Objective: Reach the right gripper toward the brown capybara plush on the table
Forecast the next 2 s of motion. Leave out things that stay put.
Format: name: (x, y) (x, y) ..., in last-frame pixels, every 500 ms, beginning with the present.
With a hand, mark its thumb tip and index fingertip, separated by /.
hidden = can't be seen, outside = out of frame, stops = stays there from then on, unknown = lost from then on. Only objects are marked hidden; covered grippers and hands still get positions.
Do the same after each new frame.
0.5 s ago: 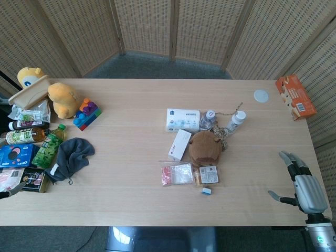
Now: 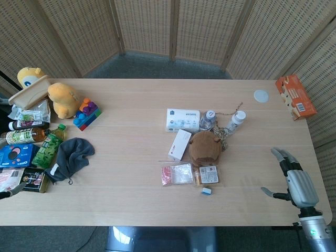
right robot hand: (261, 187)/(271, 149) (234, 171)/(238, 135) (207, 166)/(208, 130) (196, 164)/(195, 131) (199, 158)/(200, 130)

